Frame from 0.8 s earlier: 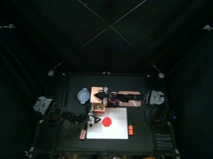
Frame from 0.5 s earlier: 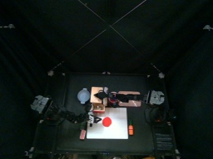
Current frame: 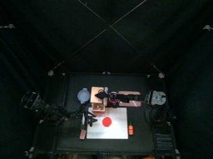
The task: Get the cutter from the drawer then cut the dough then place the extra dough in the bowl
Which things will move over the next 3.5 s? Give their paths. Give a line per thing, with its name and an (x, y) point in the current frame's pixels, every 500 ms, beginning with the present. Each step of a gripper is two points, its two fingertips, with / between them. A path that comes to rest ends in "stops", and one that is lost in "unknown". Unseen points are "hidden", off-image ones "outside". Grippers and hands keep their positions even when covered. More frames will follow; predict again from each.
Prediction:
left gripper: (98, 120)/(96, 116) (96, 117)/(95, 110) (93, 116)/(93, 110) (91, 115)/(91, 109) (89, 114)/(89, 109) (89, 113)/(89, 109) (89, 113)/(89, 108) (89, 111)/(89, 107)
right gripper: (95, 95)/(95, 96) (94, 106)/(94, 107) (94, 106)/(95, 107) (95, 106)/(95, 108) stops

